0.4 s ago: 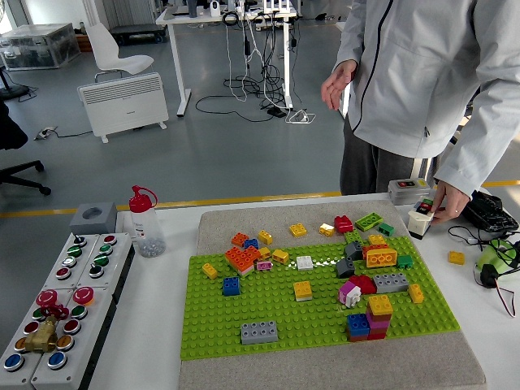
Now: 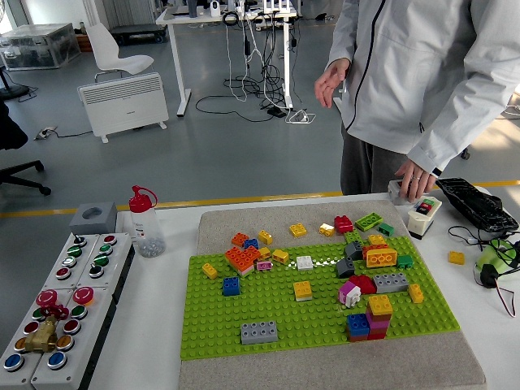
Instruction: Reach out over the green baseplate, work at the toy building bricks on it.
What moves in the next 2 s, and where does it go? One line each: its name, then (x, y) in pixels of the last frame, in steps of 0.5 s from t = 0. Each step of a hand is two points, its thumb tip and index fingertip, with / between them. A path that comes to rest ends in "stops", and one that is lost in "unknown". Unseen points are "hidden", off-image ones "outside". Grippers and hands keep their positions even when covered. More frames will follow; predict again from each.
small clear plastic box: (407, 192) (363, 106) (337, 54) (338, 49) (338, 46)
human hand on the left: (321, 88)/(328, 107) (333, 60)/(330, 82) (340, 42)/(330, 65) (340, 36)/(328, 59) (340, 32)/(329, 56)
human hand on the right: (396, 175)/(401, 196) (360, 94)/(357, 111) (340, 45)/(329, 59) (343, 41)/(327, 55) (343, 38)/(327, 50)

